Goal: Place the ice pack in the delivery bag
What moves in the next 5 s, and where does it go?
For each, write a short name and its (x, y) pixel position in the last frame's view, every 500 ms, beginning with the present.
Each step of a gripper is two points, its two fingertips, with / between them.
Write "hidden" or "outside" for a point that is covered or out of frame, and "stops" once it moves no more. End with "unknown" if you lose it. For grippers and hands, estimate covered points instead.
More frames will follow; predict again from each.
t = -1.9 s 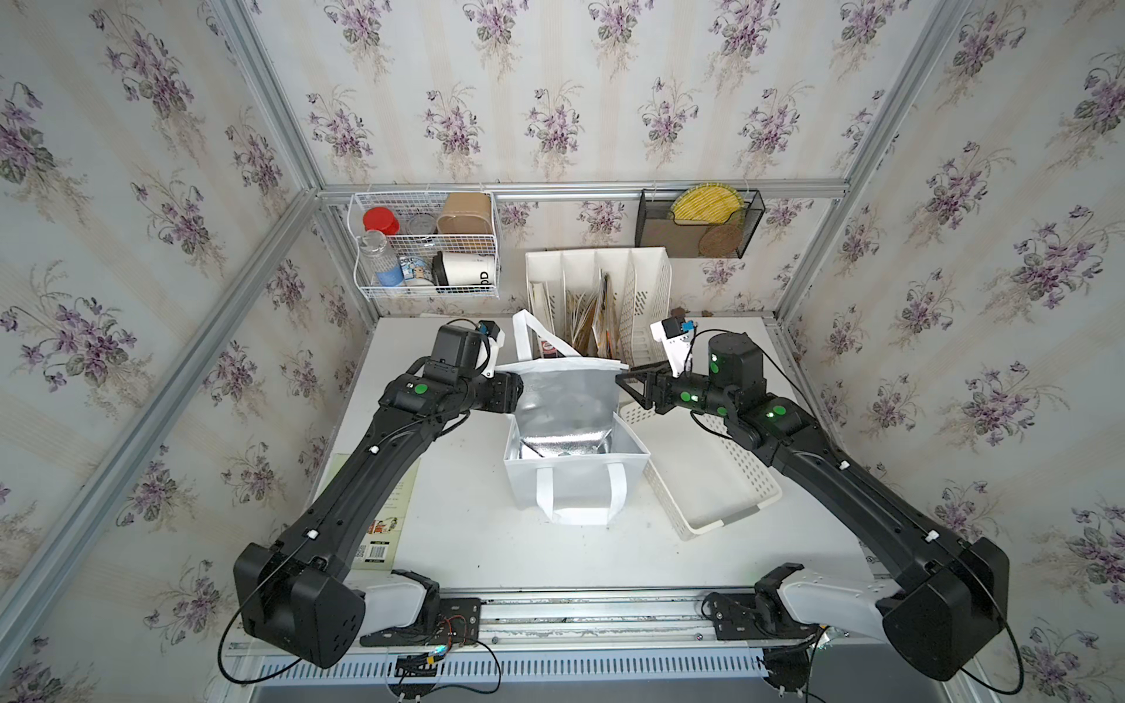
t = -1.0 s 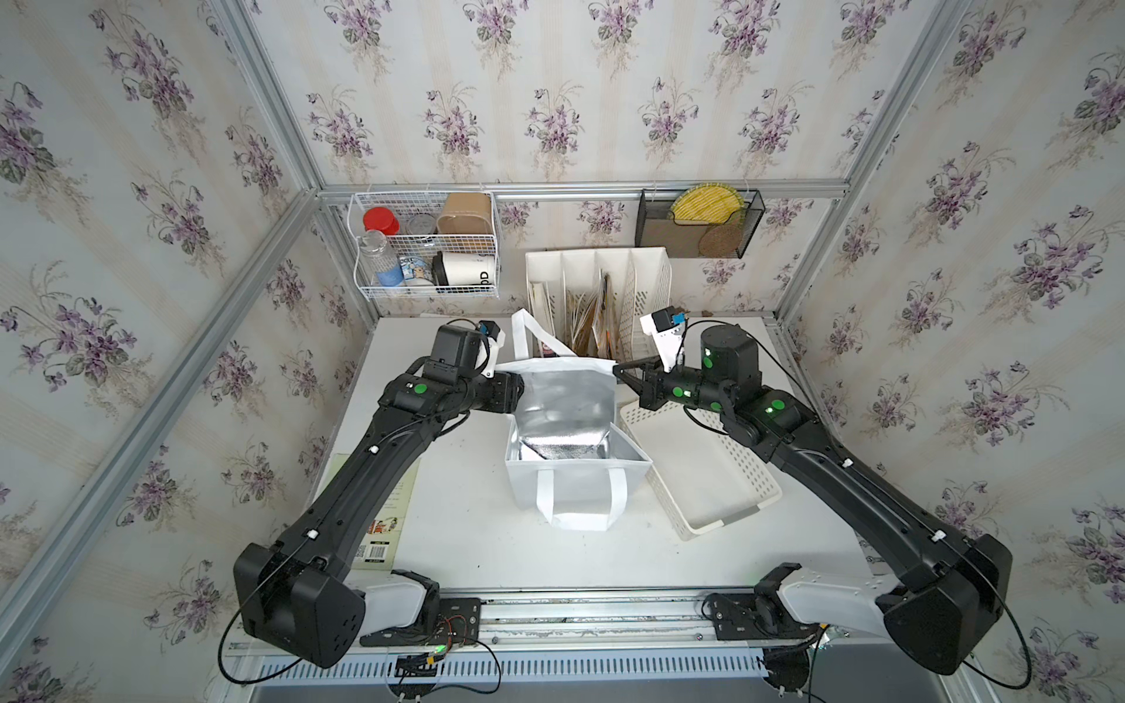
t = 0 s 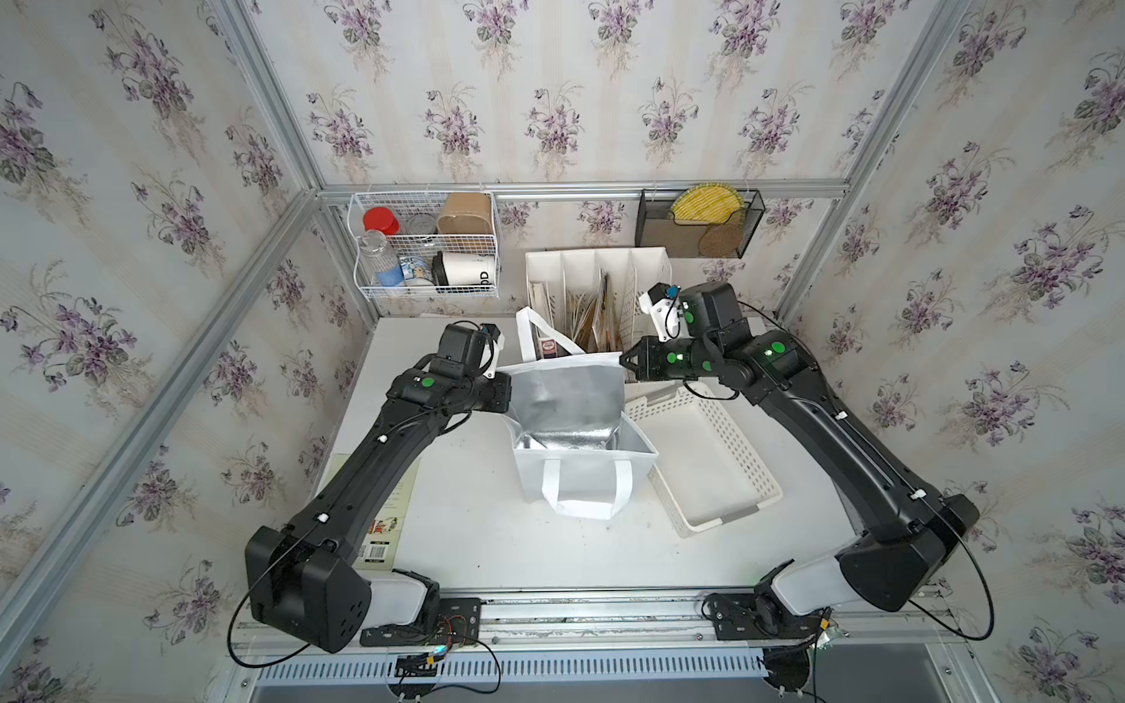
white adhesive backing strip: (562, 360) (565, 356) (579, 342) (623, 319) (647, 311) hidden hidden hidden hidden hidden hidden
robot's left gripper: (501, 391)/(508, 391) (503, 390)/(504, 390) (499, 387)/(500, 387) (491, 390)/(492, 390) (493, 389)/(511, 391) (496, 387)/(524, 391) (497, 387)/(525, 391) (501, 387)/(529, 392) (503, 385)/(531, 393) (504, 380)/(532, 388) (496, 382)/(526, 394)
robot's right gripper: (621, 360)/(622, 360) (623, 353)/(624, 353) (624, 337)/(625, 338) (634, 300)/(635, 301) (712, 342)/(714, 343) (724, 412)/(726, 413) (712, 444)/(716, 446) (696, 417)/(734, 432) (671, 455)/(689, 438) (617, 487)/(640, 461) (620, 435)/(637, 426)

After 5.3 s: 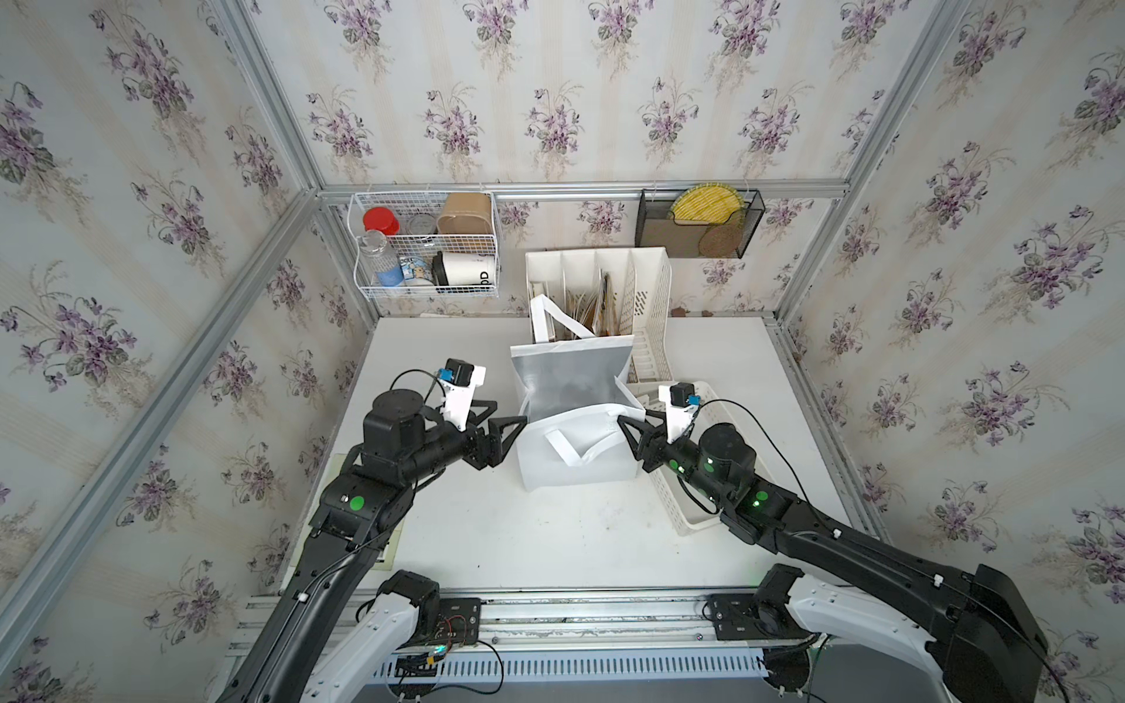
robot's left gripper: (498, 405)/(525, 419) (499, 430)/(527, 436) (516, 421)/(538, 424) (516, 422)/(539, 425) (520, 426)/(542, 426) (534, 430)/(538, 430) (534, 444)/(535, 444) (534, 468)/(535, 468) (517, 468)/(532, 466) (531, 460)/(534, 460) (534, 459)/(534, 459)
robot's right gripper: (618, 419)/(634, 412) (618, 427)/(639, 418) (638, 440)/(668, 421) (612, 423)/(647, 407) (620, 423)/(645, 412) (617, 426)/(635, 417) (615, 422)/(617, 421) (609, 425)/(610, 425) (606, 424)/(610, 423) (608, 419)/(627, 417) (634, 406)/(658, 410)

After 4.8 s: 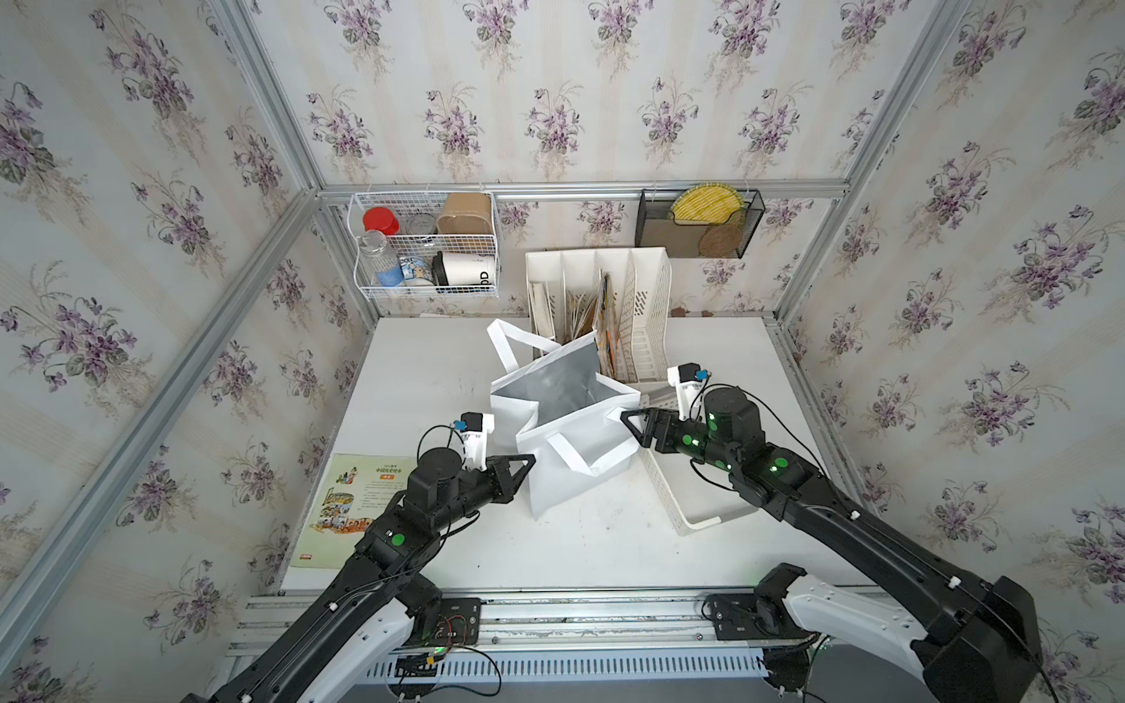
robot's right gripper: (622, 415)/(645, 417) (638, 400)/(654, 411) (534, 374)/(549, 389) (525, 375)/(537, 391) (526, 375)/(532, 384) (529, 368)/(538, 382) (529, 363)/(538, 376) (531, 372)/(532, 374) (532, 374)/(533, 376) (544, 384)/(545, 386) (543, 396)/(544, 398)

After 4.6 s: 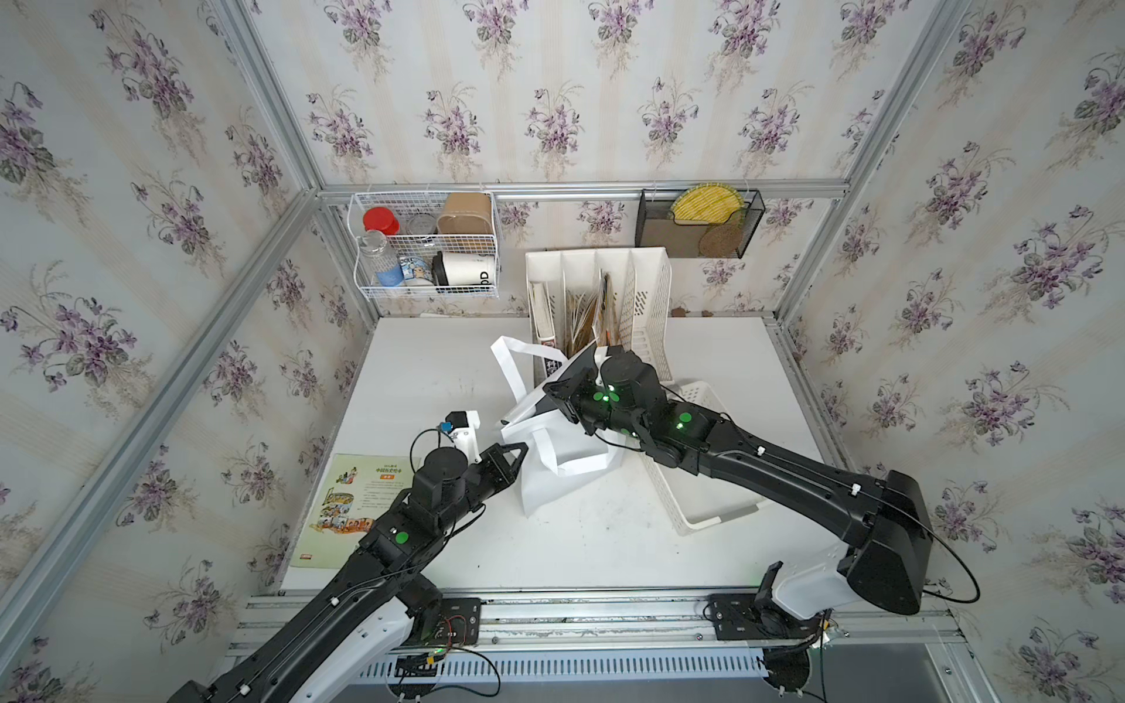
robot's left gripper: (524, 446)/(525, 446) (522, 442)/(523, 441) (522, 442)/(522, 441) (525, 444)/(533, 438) (526, 440)/(539, 431) (522, 437)/(533, 426) (521, 442)/(532, 430) (523, 463)/(532, 457) (519, 476)/(527, 472) (527, 457)/(537, 454) (524, 450)/(535, 445)
robot's right gripper: (544, 388)/(545, 390) (545, 400)/(546, 402) (541, 411)/(542, 412) (542, 410)/(543, 412) (539, 406)/(540, 407) (540, 415)/(541, 416) (541, 420)/(543, 421) (538, 413)/(539, 413) stops

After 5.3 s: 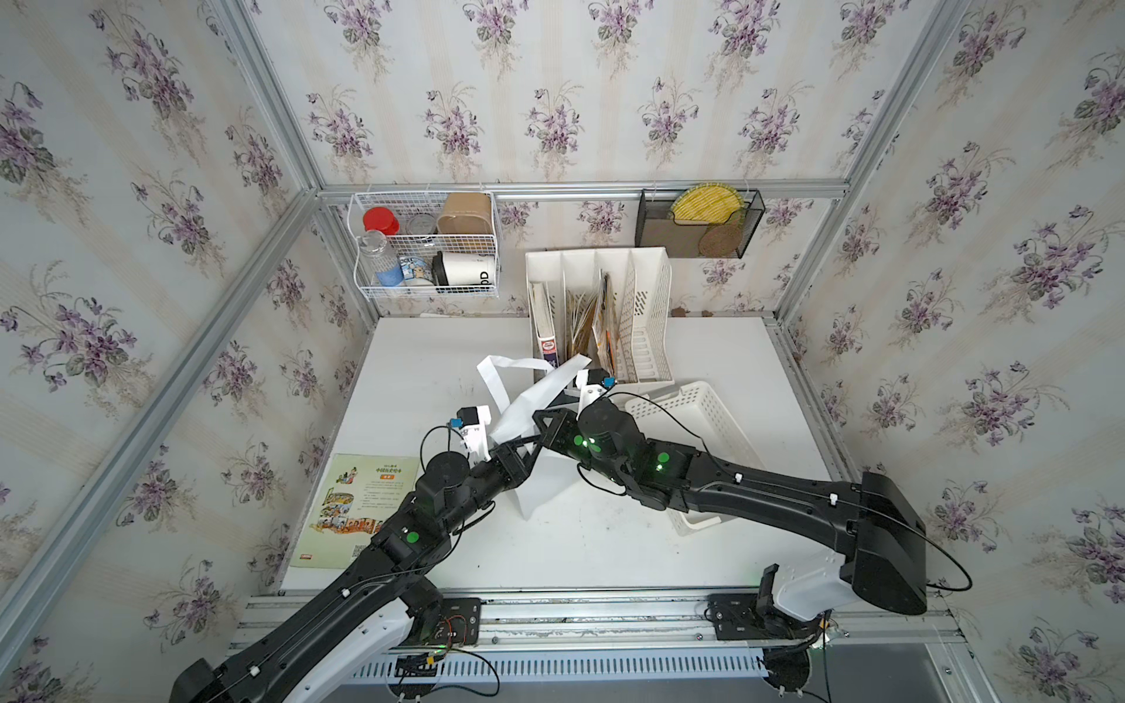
robot's left gripper: (535, 441)/(542, 438) (548, 458)/(548, 457) (549, 471)/(558, 469) (507, 480)/(524, 479) (513, 464)/(526, 461) (510, 452)/(513, 451) (512, 452)/(513, 452) (513, 456)/(519, 455) (510, 455)/(530, 450) (517, 438)/(530, 430) (523, 426)/(523, 426)

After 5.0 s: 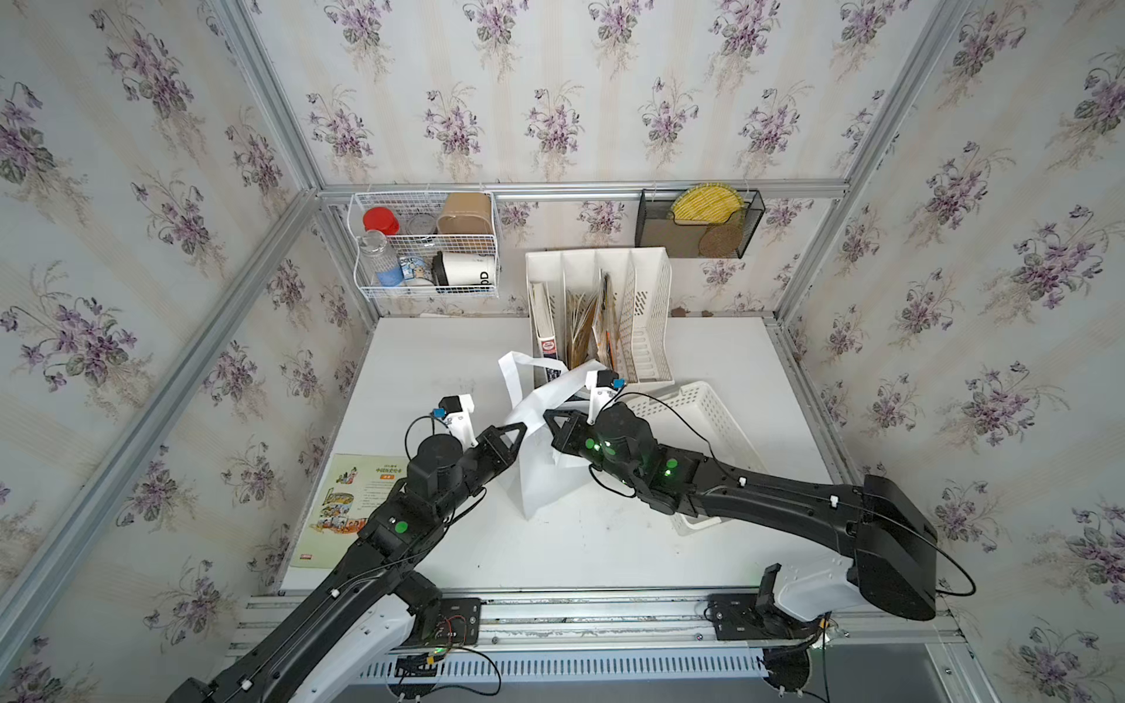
white insulated delivery bag: (557, 438) (557, 437) (555, 444) (554, 448) (554, 451) (556, 454) (557, 459) stops
robot's left gripper: (522, 426)/(523, 426) (521, 423)/(522, 422) (516, 429)/(517, 429) (513, 435)/(514, 435) (514, 439)/(514, 439) (519, 444)/(519, 444) (519, 448)/(520, 448) (519, 453)/(519, 453) (512, 459)/(513, 460) stops
robot's right gripper: (544, 415)/(546, 416) (547, 425)/(563, 427) (564, 456)/(582, 454) (598, 445)/(625, 433) (609, 437)/(625, 426) (604, 420)/(609, 418) (599, 410)/(600, 410) (602, 405)/(603, 405) (609, 411)/(613, 410) (620, 415)/(633, 411) (602, 414)/(616, 409)

